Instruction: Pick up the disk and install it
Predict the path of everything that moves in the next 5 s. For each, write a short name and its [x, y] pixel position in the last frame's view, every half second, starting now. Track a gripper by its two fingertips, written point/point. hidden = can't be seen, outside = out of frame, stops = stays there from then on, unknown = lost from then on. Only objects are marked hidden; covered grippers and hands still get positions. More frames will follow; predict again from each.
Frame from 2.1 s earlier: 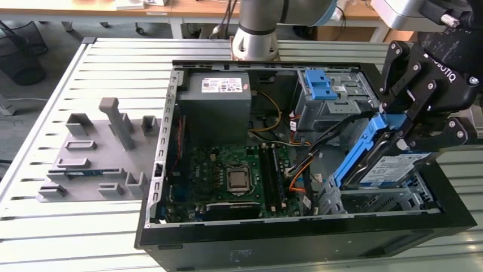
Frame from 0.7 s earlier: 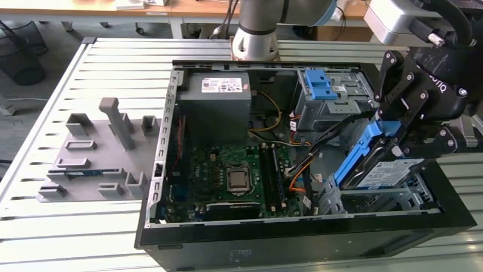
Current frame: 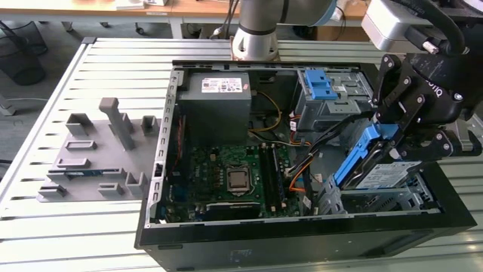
hard disk in blue caddy: [386, 162] [384, 163] [383, 165] [382, 166] [380, 167] [379, 169] [378, 170] [377, 172] [376, 173] stops
gripper: [372, 142]/[380, 160] [370, 143]/[378, 161] [369, 145]/[377, 163] [368, 147]/[375, 165] [366, 149]/[374, 166] [365, 150]/[373, 168] [364, 151]/[371, 169] [363, 153]/[370, 170] [362, 154]/[369, 172] stops

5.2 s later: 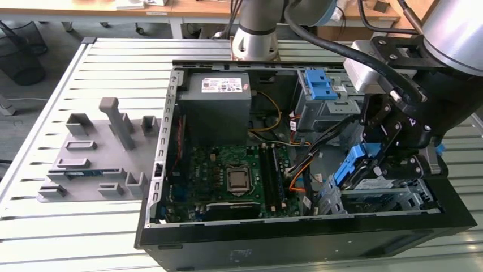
hard disk in blue caddy: [374, 176] [372, 178] [371, 179] [371, 180] [370, 181] [369, 182] [369, 183] [368, 183] [367, 185] [364, 190] [361, 195]
gripper: [359, 158]/[366, 175] [358, 159]/[365, 177] [357, 161]/[364, 178] [356, 162]/[362, 179] [355, 163]/[362, 180] [355, 164]/[361, 180] [354, 165]/[360, 181] [354, 166]/[360, 182] [353, 166]/[359, 183] [352, 167]/[359, 184] [351, 163]/[361, 187]

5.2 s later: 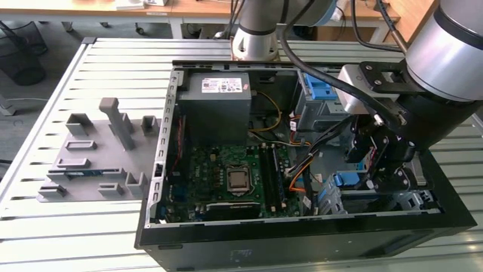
gripper: [351, 163]/[360, 187] [352, 164]/[360, 186] [353, 170]/[357, 181] [355, 175]/[355, 175] [355, 175]/[355, 175] [355, 175]/[355, 175] [356, 175]/[356, 175] [362, 175]/[362, 175] [372, 174]/[372, 175] [379, 174]/[379, 174] [381, 171]/[382, 172]

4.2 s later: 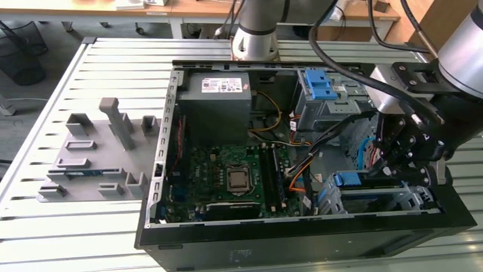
gripper: [376, 174]/[376, 174] [379, 173]/[380, 174] [383, 170]/[383, 170] [387, 168]/[387, 169] [397, 167]/[397, 167] [405, 165]/[406, 166] [408, 164]/[408, 164] [409, 161]/[409, 161] [409, 158]/[409, 159] [408, 155]/[408, 155] [407, 151]/[407, 151]

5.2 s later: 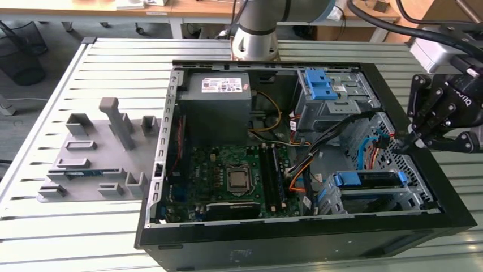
gripper: [406, 149]/[406, 150] [404, 145]/[404, 146] [402, 141]/[402, 142] [401, 138]/[401, 139] [400, 136]/[400, 137] [400, 133]/[400, 134] [400, 132]/[400, 133] [400, 132]/[400, 132] [397, 127]/[399, 131] [396, 130]/[401, 137] [396, 130]/[401, 137]

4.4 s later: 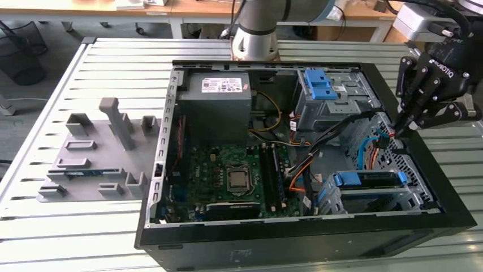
gripper: [397, 129]/[401, 137] [396, 130]/[401, 138] [395, 128]/[400, 136] [394, 126]/[399, 134] [393, 127]/[398, 134] [393, 128]/[398, 135] [393, 129]/[397, 136] [393, 131]/[396, 135] [392, 132]/[394, 134] stops

